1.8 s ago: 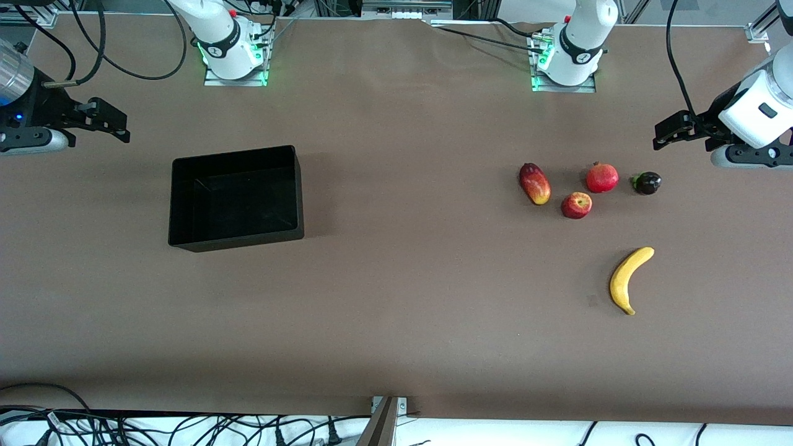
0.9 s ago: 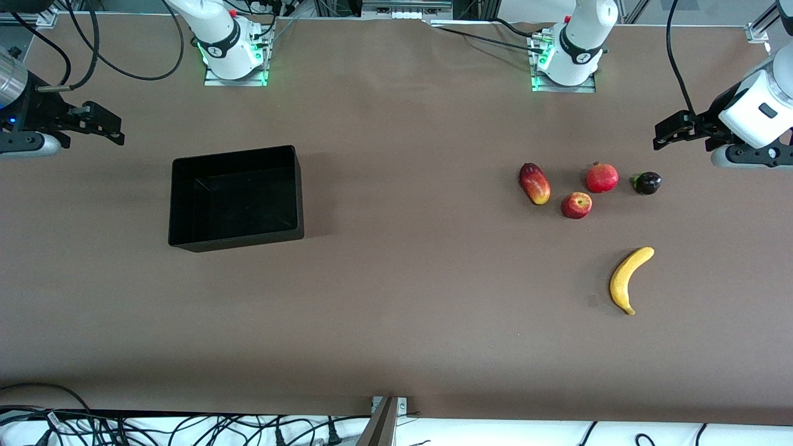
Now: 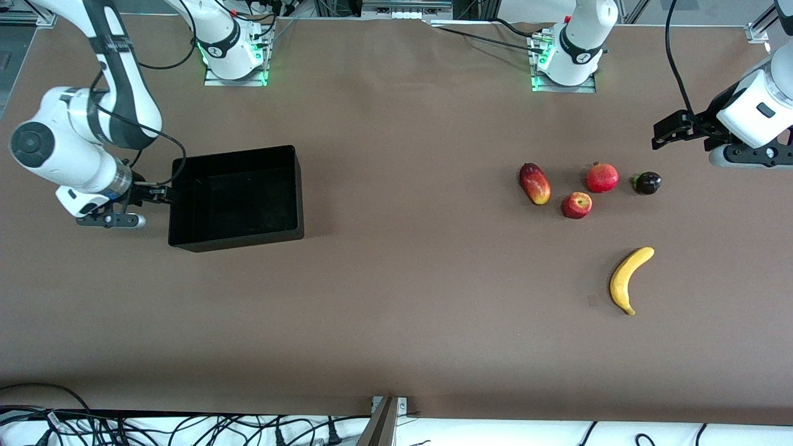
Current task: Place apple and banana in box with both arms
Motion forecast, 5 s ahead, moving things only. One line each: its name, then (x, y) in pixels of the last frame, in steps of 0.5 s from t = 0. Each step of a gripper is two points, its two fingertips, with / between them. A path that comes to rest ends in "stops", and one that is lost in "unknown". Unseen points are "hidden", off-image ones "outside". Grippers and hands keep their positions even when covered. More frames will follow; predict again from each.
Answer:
black box: (235, 198) (239, 202) (250, 206) (325, 208) (414, 211) (457, 212) (461, 212) stops
robot's left gripper: (654, 145)/(702, 147) (656, 145)/(705, 147) (650, 141)/(699, 143) (651, 141)/(700, 144) (652, 141)/(701, 144) (655, 142)/(704, 144) (656, 143)/(705, 145) (649, 141)/(697, 143) (623, 161)/(667, 165) (584, 189)/(622, 192) (569, 203)/(602, 209)
robot's right gripper: (142, 202)/(177, 204) (168, 198)/(190, 199) (194, 208)/(195, 208) (256, 215)/(257, 214) (366, 205)/(368, 205) (402, 205)/(404, 205) (399, 208)/(408, 208) (339, 229)/(374, 234) (191, 208)/(232, 212) (85, 173)/(132, 170) (79, 170)/(127, 167)

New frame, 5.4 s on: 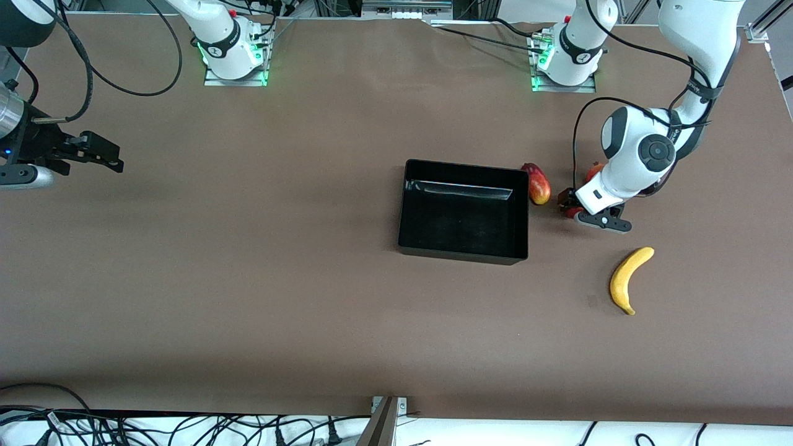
red apple: (576, 206) (578, 206) (569, 202) (540, 192) hidden hidden hidden (429, 197) stops
robot's left gripper: (562, 209)/(593, 216) (563, 205)/(588, 211) (573, 206)/(597, 212) (508, 188)/(534, 194) (426, 189)/(450, 190) (414, 194)/(436, 196) (414, 196)/(446, 197) (498, 218)/(536, 211) (601, 246)/(642, 254) (607, 274)/(640, 289) (606, 275)/(631, 286)

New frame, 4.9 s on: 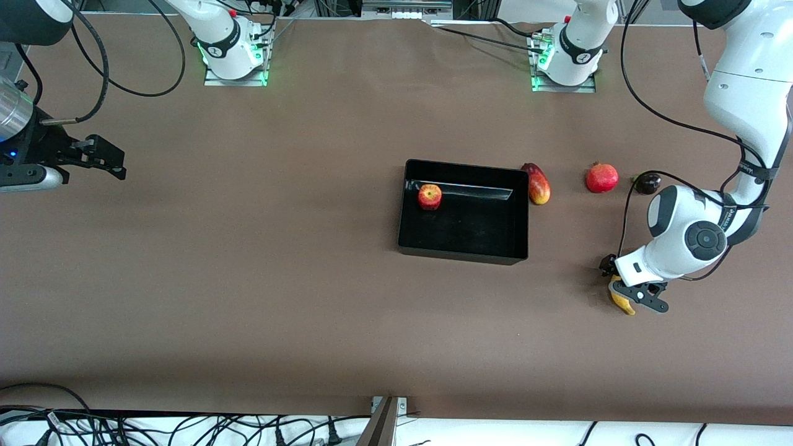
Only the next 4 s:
yellow banana: (628, 279) (627, 278) (601, 246) hidden hidden hidden (478, 219) stops
robot's left gripper: (604, 274)/(633, 287) (611, 275)/(623, 281) (588, 248)/(602, 254) (492, 210)/(505, 215) (468, 208)/(481, 212) (466, 213)/(487, 217) (495, 220)/(536, 223) (571, 189)/(623, 195) (643, 166)/(695, 168)

